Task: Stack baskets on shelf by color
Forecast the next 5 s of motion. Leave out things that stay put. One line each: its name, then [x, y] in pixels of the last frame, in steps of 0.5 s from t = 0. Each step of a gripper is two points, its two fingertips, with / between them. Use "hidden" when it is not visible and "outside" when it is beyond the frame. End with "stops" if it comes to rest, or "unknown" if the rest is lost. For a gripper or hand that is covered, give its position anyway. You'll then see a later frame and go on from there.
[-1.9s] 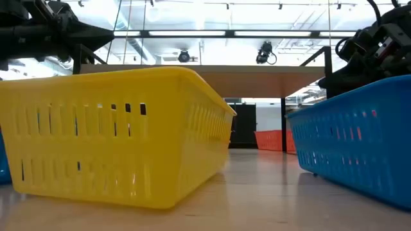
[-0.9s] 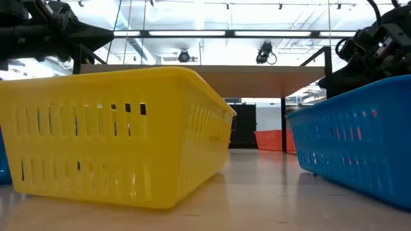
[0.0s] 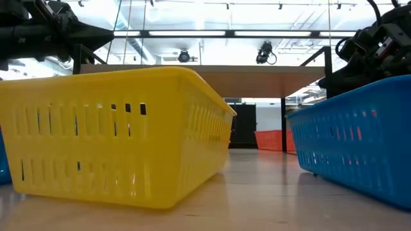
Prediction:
robot's left gripper: [113, 38]/[112, 35] [113, 38]/[112, 35] outside outside outside outside [165, 31]/[173, 27] [142, 76]/[153, 75] [146, 107]/[157, 107] [149, 127]/[159, 128] [151, 138]/[154, 138]
robot's right gripper: [320, 87]/[319, 89] [320, 87]/[319, 89] [320, 87]/[319, 89] [312, 53]/[311, 55] [321, 0]/[320, 2] outside outside [250, 26]/[258, 35] [249, 47]/[263, 60] [255, 45]/[269, 59] [255, 42]/[268, 58]

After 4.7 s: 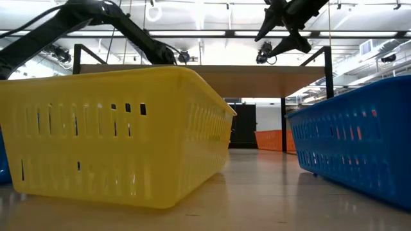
orange plastic basket: hidden hidden hidden [161, 44] [153, 39] [140, 46] [136, 48] stops
robot's left gripper: [148, 135]/[158, 136] [152, 131]/[153, 131] [156, 93]/[156, 93] [148, 50]/[148, 50] [133, 41]/[134, 41] [113, 51]/[116, 51] [111, 55]/[123, 55] [130, 21]/[141, 18] outside [105, 1]/outside [19, 32]/[44, 32]
robot's right gripper: [255, 43]/[268, 59] [255, 42]/[268, 59] [255, 43]/[268, 59] [255, 36]/[266, 55] [258, 23]/[267, 44] [270, 22]/[277, 45] [271, 21]/[278, 45] [271, 21]/[279, 44] [283, 24]/[291, 46] [314, 7]/[325, 32] outside/[340, 21]

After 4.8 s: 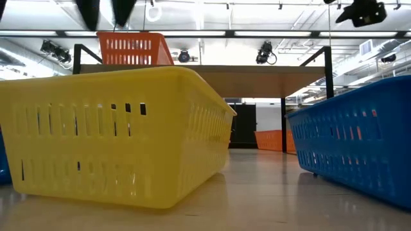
blue plastic basket: [8, 137] [8, 137] [8, 137] [11, 137] [13, 137] [13, 137] [18, 137] [51, 92] [110, 26] [170, 28] [208, 35]
yellow plastic basket: [116, 136] [116, 136] [116, 136] [121, 137] [125, 137] [128, 137] [131, 138] [144, 138] [156, 138] stops
robot's left gripper: [81, 32]/[108, 28] [37, 26]/[66, 18] outside outside [16, 98]/[40, 97] outside outside outside outside [191, 6]/[192, 6] [185, 43]/[188, 42]
robot's right gripper: outside/[340, 22] outside/[344, 19] outside/[353, 24] outside/[352, 26] outside/[353, 25] outside/[352, 26] outside/[354, 24] outside/[353, 25] outside/[348, 25] outside/[345, 23] outside/[347, 22]

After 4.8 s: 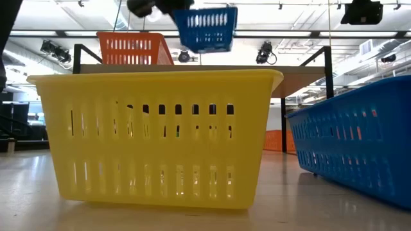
blue plastic basket: [205, 30] [211, 43] [215, 53] [215, 53] [215, 53] [212, 50] [210, 48] [204, 48] [198, 48] [193, 48] [192, 47]
robot's left gripper: [184, 35]/[185, 34] [178, 50]/[184, 49] [205, 27]/[211, 23] [220, 7]/[223, 2] [209, 27]/[209, 15] [210, 47]/[211, 37] [203, 40]/[204, 38] [189, 42]/[189, 40] [185, 42]/[185, 40] [179, 42]/[179, 39] [188, 26]/[188, 19]
robot's right gripper: outside/[345, 23] outside/[348, 22] [335, 0]/[341, 28] outside/[352, 19] outside/[354, 18] outside/[353, 18] outside/[352, 18] outside/[352, 18] outside/[353, 17] outside/[353, 17] outside/[346, 18]

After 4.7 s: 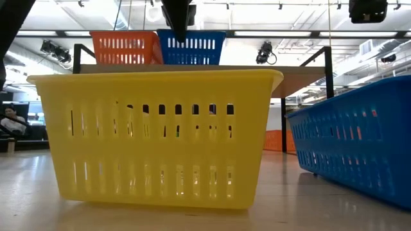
yellow plastic basket: [156, 138] [156, 138] [156, 138] [156, 138] [156, 138] [156, 138] [156, 138] [158, 138] [179, 132] [216, 106] [243, 57]
robot's left gripper: [179, 42]/[178, 37] [196, 8]/outside outside outside outside outside outside outside outside outside outside
robot's right gripper: outside/[355, 16] outside/[339, 13] outside/[357, 18] outside outside outside outside outside/[175, 92] [192, 138]/[201, 149] [265, 61]/[264, 63] outside

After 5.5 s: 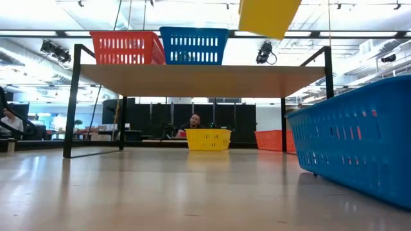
yellow plastic basket: [270, 9] [273, 22] [276, 36] [278, 42] [279, 44] stops
robot's left gripper: outside outside outside outside outside [191, 15]/[194, 7] outside outside outside [181, 3]/outside outside
robot's right gripper: outside [290, 16]/[290, 16] [284, 28]/[283, 28] [292, 23]/[290, 30] outside outside [336, 10]/[340, 18] [296, 48]/[304, 54] [288, 83]/[297, 87] [289, 105]/[295, 108] [299, 120]/[301, 123]

